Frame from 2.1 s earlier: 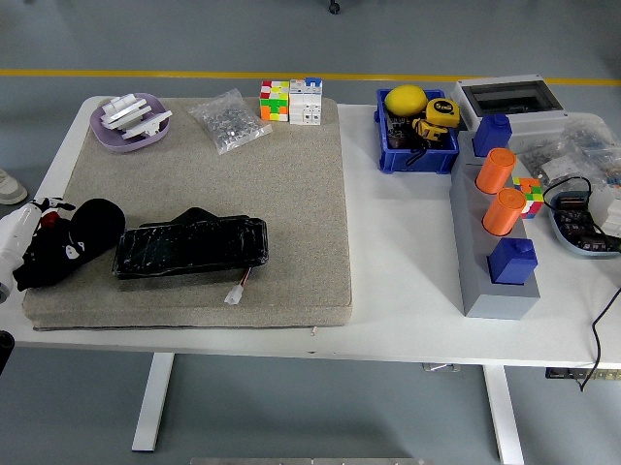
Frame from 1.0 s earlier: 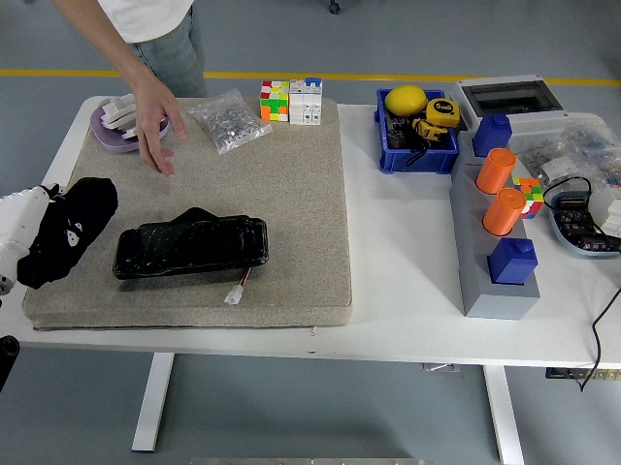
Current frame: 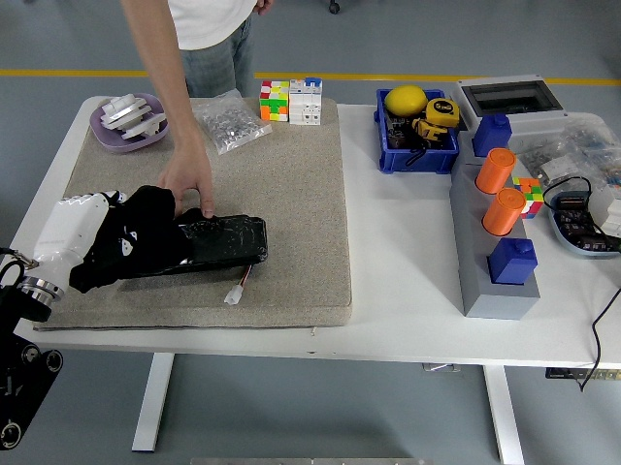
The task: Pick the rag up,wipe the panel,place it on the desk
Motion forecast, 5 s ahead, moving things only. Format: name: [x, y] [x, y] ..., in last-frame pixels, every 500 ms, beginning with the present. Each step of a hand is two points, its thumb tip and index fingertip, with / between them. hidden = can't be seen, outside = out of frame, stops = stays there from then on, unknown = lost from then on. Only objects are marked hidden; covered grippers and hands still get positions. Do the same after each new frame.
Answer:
black rag: [125, 238] [165, 240] [205, 245] [230, 249] [231, 250] [194, 244] [149, 242] [120, 244] [139, 245] [192, 249] [220, 258]
left robot hand: [134, 232]/[128, 201] [175, 236]/[174, 204] [217, 247]/[221, 212] [244, 252]/[249, 217] [243, 252]/[248, 217] [205, 243]/[206, 208] [159, 239]/[156, 206] [128, 240]/[121, 208] [149, 243]/[145, 210] [201, 249]/[205, 215] [234, 261]/[243, 226]

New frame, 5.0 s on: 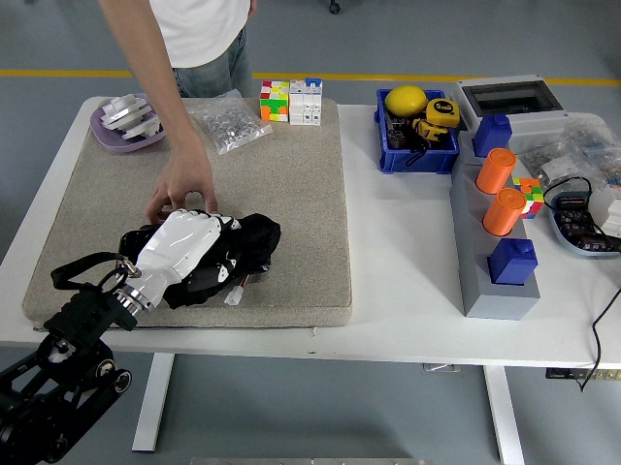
black rag: [220, 258] [225, 260] [182, 251] [135, 246] [116, 245] [152, 247] [202, 256] [225, 264] [205, 260] [168, 252] [131, 251]
left robot hand: [234, 261]/[243, 226] [238, 263]/[246, 228] [192, 250]/[194, 215] [144, 243]/[141, 210] [125, 241]/[119, 208] [162, 244]/[160, 211] [214, 256]/[219, 222] [239, 267]/[246, 232] [219, 261]/[223, 226] [181, 250]/[179, 216] [140, 247]/[136, 215]

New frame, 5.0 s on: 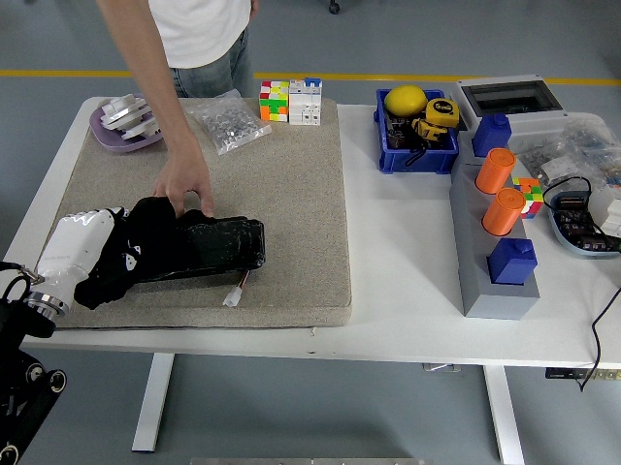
black rag: [128, 251] [87, 255] [75, 240] [75, 243] stops
left robot hand: [138, 247]/[133, 215] [100, 250]/[88, 218] [85, 234]/[72, 204] [88, 241]/[74, 211] [94, 246]/[82, 204] [91, 220]/[68, 173] [77, 176]/[52, 151] [78, 166]/[69, 151] [72, 166]/[60, 151] [61, 164]/[49, 150] [73, 168]/[60, 154]
human hand: [209, 216]/[179, 215] [209, 203]/[173, 217] [91, 6]/[82, 11] [35, 23]/[25, 30] outside outside outside outside outside outside outside
human hand on the right: [254, 9]/[250, 18] [259, 5]/[261, 13] [279, 16]/[287, 24] outside outside outside outside outside outside outside outside

